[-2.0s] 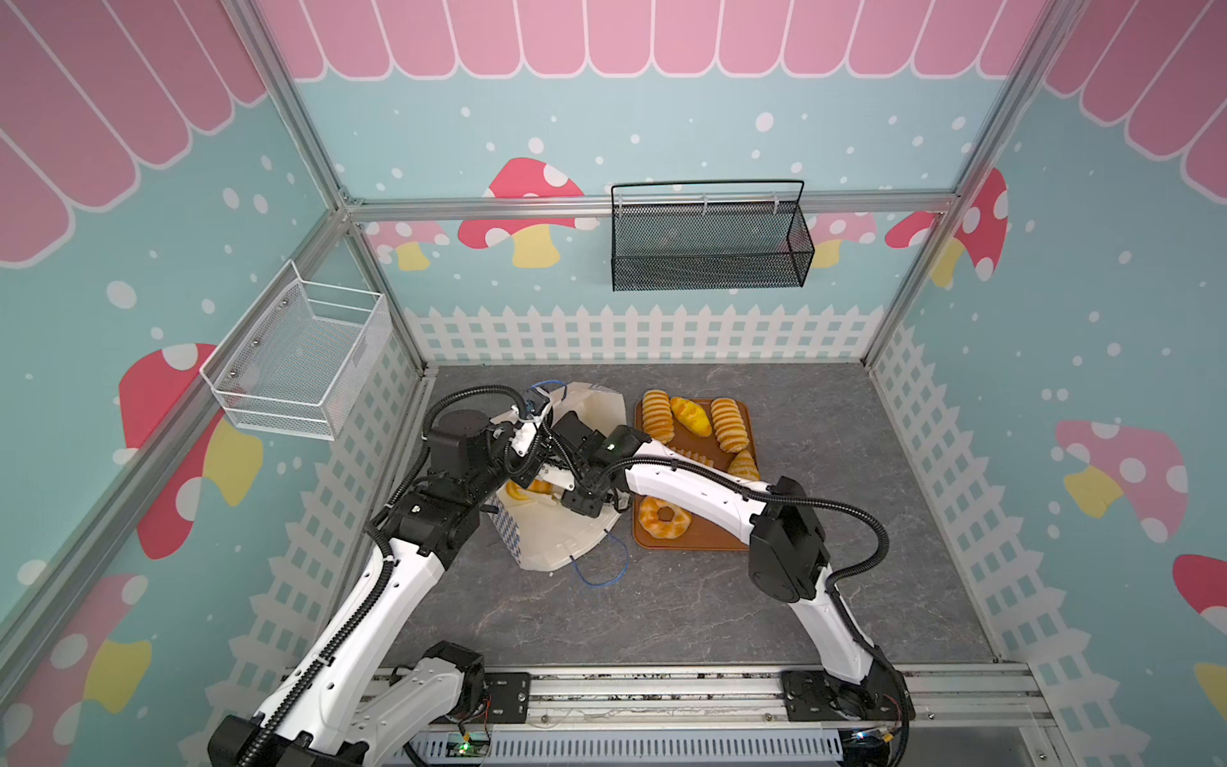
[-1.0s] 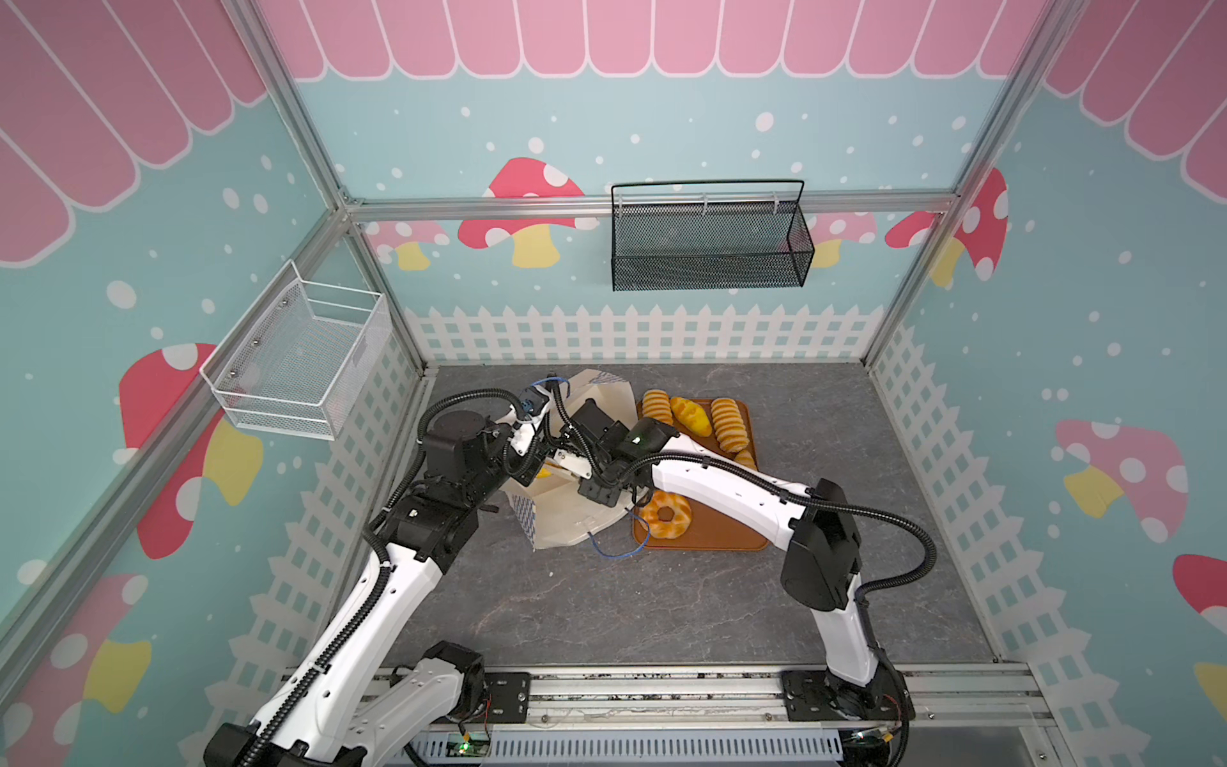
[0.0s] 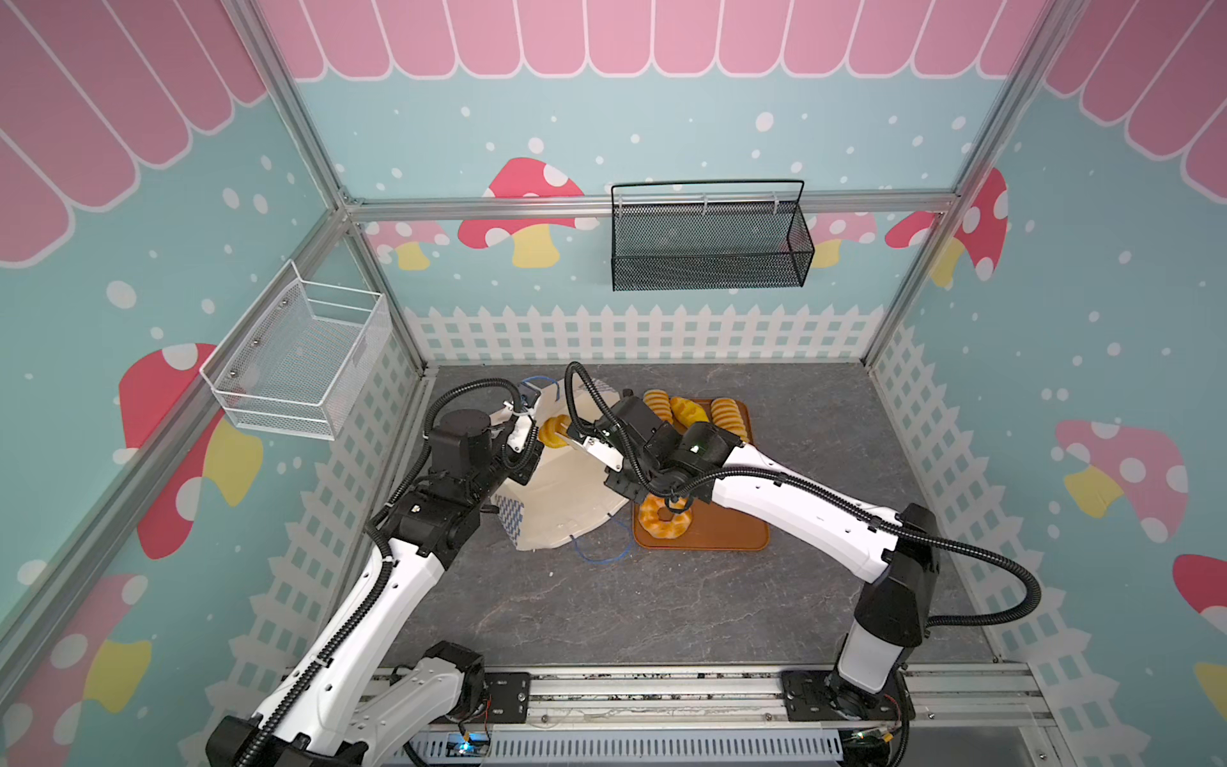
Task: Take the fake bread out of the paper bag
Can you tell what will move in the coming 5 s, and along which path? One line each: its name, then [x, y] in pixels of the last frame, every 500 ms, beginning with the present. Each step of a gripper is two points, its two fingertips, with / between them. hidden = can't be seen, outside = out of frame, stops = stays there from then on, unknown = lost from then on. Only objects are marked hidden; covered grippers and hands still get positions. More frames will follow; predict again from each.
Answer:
checkered paper bag: [558, 462] [545, 451] [531, 451] stops
round yellow striped bread roll: [556, 431] [573, 405] [647, 389] [686, 421] [698, 461] [705, 498] stops
metal tongs with white tips: [604, 456] [623, 438] [685, 427] [717, 456] [731, 492] [742, 525] stops
robot's left gripper: [531, 422]/[532, 423] [505, 416]/[506, 416] [492, 416]/[493, 416] stops
robot's right gripper: [616, 466]/[620, 455] [635, 450]/[640, 439] [692, 439]/[700, 429] [727, 470]/[736, 462] [750, 524]/[759, 516] [743, 539]/[752, 532] [742, 539]/[751, 533] [738, 541]/[752, 532] [737, 542]/[756, 529] [733, 539]/[754, 524] [731, 533]/[754, 517]

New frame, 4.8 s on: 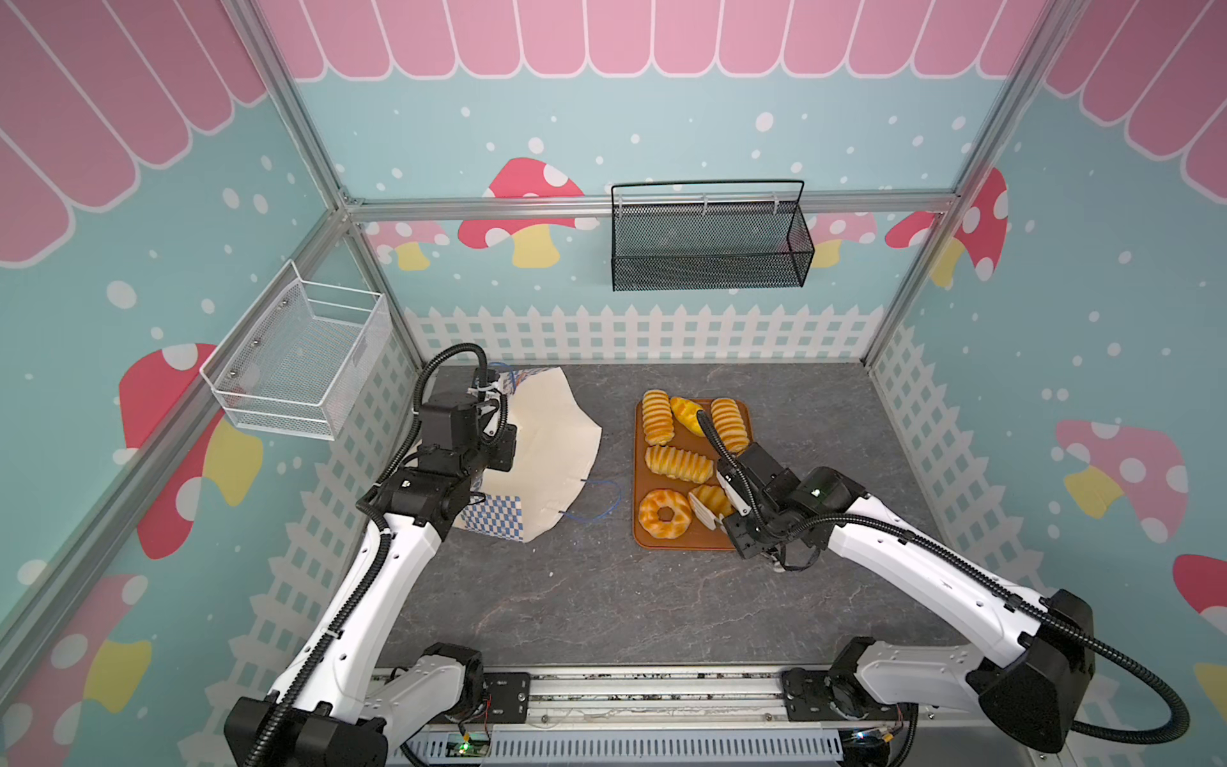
checkered paper bag: [527, 456] [529, 456] [539, 445] [552, 425] [566, 413] [582, 396] [596, 381] [592, 384] stops
metal tongs with white tips: [740, 522] [740, 516] [761, 454] [797, 443] [806, 438] [795, 445] [789, 460] stops
robot's left gripper: [499, 423]/[500, 423] [495, 423]/[497, 424] [499, 415]/[500, 416] [509, 400]/[509, 400] [528, 382]/[529, 382] [546, 364]/[547, 363] [553, 356]/[553, 355] [547, 354]/[548, 353] [530, 366]/[540, 358] [498, 351]/[520, 340] [443, 404]/[491, 391]
robot's right gripper: [733, 538]/[755, 523] [732, 527]/[756, 511] [754, 466]/[780, 454] [804, 446]/[830, 443] [797, 449]/[822, 447] [784, 457]/[813, 454] [781, 453]/[815, 450] [783, 444]/[818, 440] [790, 426]/[826, 421] [810, 398]/[852, 393] [844, 418]/[902, 423]

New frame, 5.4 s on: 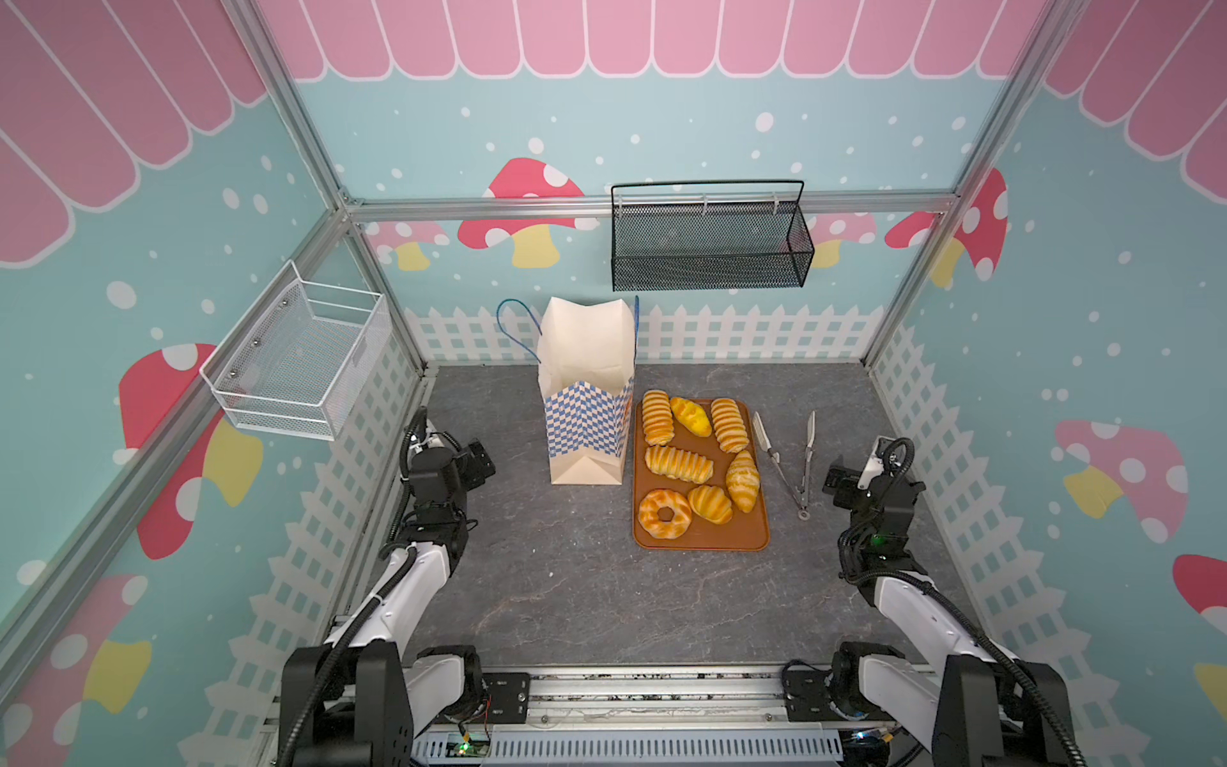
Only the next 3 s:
robot's left gripper: [429, 461]/[476, 441] [460, 457]/[507, 448] [464, 454]/[511, 446] [467, 448]/[514, 441] [462, 467]/[509, 458] stops
robot's right gripper: [841, 460]/[897, 469] [830, 462]/[883, 472] [822, 460]/[874, 467] [803, 466]/[853, 464] stops

